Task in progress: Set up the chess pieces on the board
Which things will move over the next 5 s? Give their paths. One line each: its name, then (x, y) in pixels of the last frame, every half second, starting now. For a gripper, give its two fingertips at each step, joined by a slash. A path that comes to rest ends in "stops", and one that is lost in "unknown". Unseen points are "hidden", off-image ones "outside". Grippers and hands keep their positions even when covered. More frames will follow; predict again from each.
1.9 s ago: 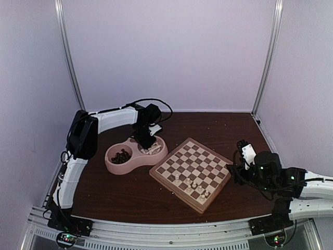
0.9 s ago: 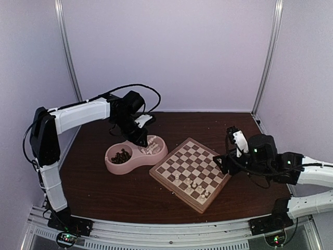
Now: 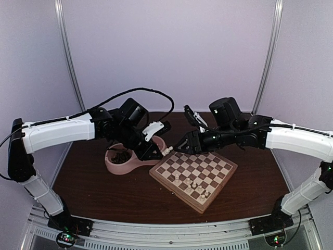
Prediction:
white chess pawn: (167, 151) (168, 153) (170, 154) (180, 157) (181, 167) (181, 171) (181, 174) stops
robot's left gripper: (160, 156)/(161, 158) (161, 157)/(163, 159) (161, 157)/(163, 159) (158, 157)/(160, 159) (150, 157)/(152, 159) (147, 157)/(149, 158) stops
robot's right gripper: (175, 149)/(182, 149) (170, 149)/(176, 150) (172, 151)/(173, 151) (182, 153)/(184, 153) (180, 169)/(182, 169) (184, 172)/(185, 171) (183, 174)/(184, 173) (183, 175)/(184, 174) stops

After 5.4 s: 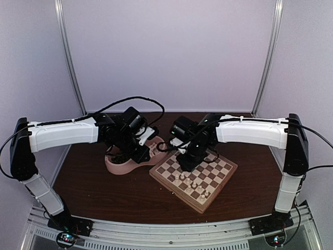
white chess knight: (153, 153) (158, 153) (162, 151) (161, 153) (161, 155) (164, 147) (164, 136) (163, 134) (163, 135) (163, 138) (162, 153)
robot's left gripper: (146, 158)/(148, 159) (153, 157)/(155, 159) (157, 155)/(159, 156) (157, 155)/(159, 157) (157, 157)/(159, 159) (151, 150)/(156, 157) (156, 135)/(158, 141) (161, 135)/(163, 138) (162, 137)/(162, 138) (162, 137)/(162, 138) (158, 151)/(159, 153)
robot's right gripper: (183, 169)/(188, 166) (171, 149)/(180, 147) (161, 141)/(170, 143) (159, 149)/(167, 151) (161, 154)/(163, 155) (168, 145)/(170, 146) (167, 134)/(168, 136) (167, 132)/(167, 134) (166, 134)/(166, 136) (166, 134)/(167, 137) (178, 136)/(183, 143)

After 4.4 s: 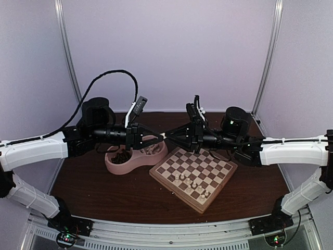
white chess knight: (163, 136) (162, 151) (162, 167) hidden hidden hidden hidden (162, 170) stops
robot's left gripper: (162, 137)/(162, 138) (159, 148)/(160, 150) (158, 171)/(160, 173) (159, 172)/(161, 174) (162, 172)/(165, 174) (161, 169)/(163, 171) (159, 168)/(164, 172) (155, 166)/(162, 171) (159, 160)/(167, 165) (160, 165)/(167, 168) (161, 166)/(165, 168)
robot's right gripper: (166, 134)/(166, 136) (175, 136)/(179, 143) (204, 150)/(216, 149) (222, 166)/(235, 160) (227, 168)/(240, 161) (231, 166)/(244, 159) stops

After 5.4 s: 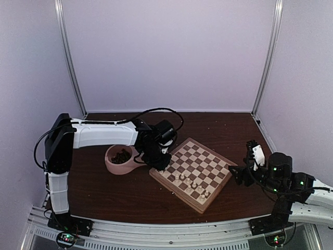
white chess knight: (161, 171) (167, 168) (178, 178) (184, 181) (188, 184) (191, 187) (193, 189) hidden hidden hidden hidden
robot's left gripper: (161, 167)/(164, 168) (166, 164)/(169, 166) (178, 174)/(181, 176) (185, 176)/(188, 178) (189, 179)/(191, 182) (191, 182)/(194, 184) (193, 188)/(196, 191) (194, 192)/(196, 194) (196, 191)/(198, 193) stops

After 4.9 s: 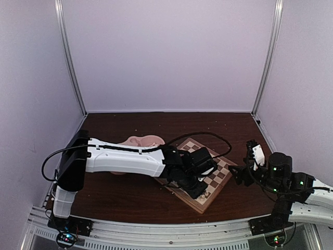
robot's left gripper: (198, 189)/(200, 191) (195, 190)/(197, 192) (196, 190)/(198, 193) (195, 190)/(199, 194) (194, 189)/(199, 194) (196, 171)/(202, 177) (166, 146)/(175, 152) (142, 134)/(152, 138) (144, 141)/(149, 143) (148, 143)/(152, 145) (148, 145)/(153, 148)

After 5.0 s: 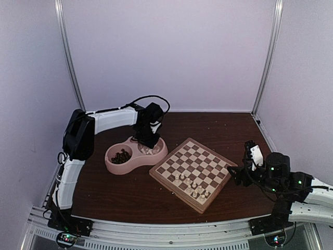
white chess pawn: (155, 147) (155, 148) hidden (155, 150) (154, 146) (153, 138) (156, 137) (166, 149) (167, 159) (170, 164) (173, 167)
robot's left gripper: (148, 145)/(153, 148) (147, 145)/(151, 147) (150, 148)/(156, 150) (152, 150)/(157, 151) (153, 146)/(156, 147) (152, 136)/(155, 138) (156, 135)/(159, 136) (168, 150)/(171, 151) (168, 158)/(171, 160) (169, 161)/(173, 163) (170, 161)/(175, 164)

